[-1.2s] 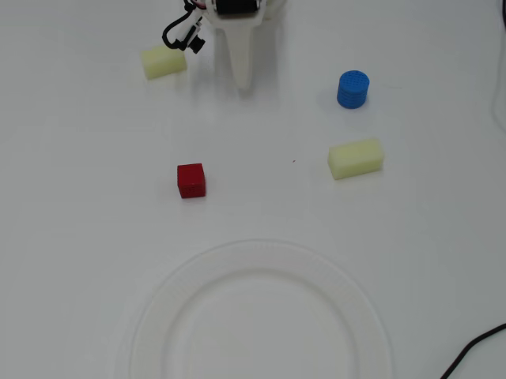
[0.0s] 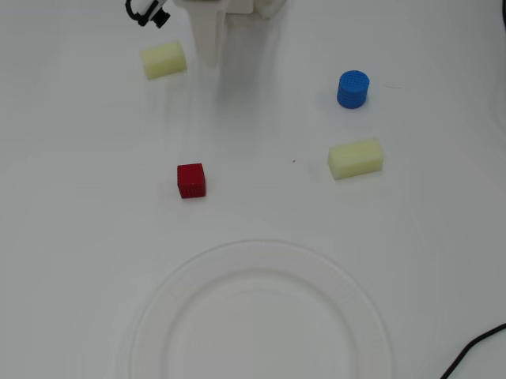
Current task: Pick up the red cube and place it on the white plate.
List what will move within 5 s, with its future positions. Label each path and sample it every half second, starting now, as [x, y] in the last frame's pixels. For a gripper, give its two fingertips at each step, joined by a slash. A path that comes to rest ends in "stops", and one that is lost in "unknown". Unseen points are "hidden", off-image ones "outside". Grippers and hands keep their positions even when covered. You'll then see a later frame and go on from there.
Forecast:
red cube: [191, 181] [191, 181] [190, 180] [188, 177] [195, 180] [234, 207] [274, 234] [284, 270] [285, 301] stops
white robot gripper: [211, 68]/[213, 64] [194, 142]/[197, 120] [182, 188]/[185, 155] [175, 191]/[180, 161] [178, 199]/[184, 171] [220, 225]/[224, 199] [263, 251]/[264, 227] [264, 240]/[264, 222] [256, 216]/[256, 204] [253, 170]/[252, 161] [249, 125]/[249, 119]

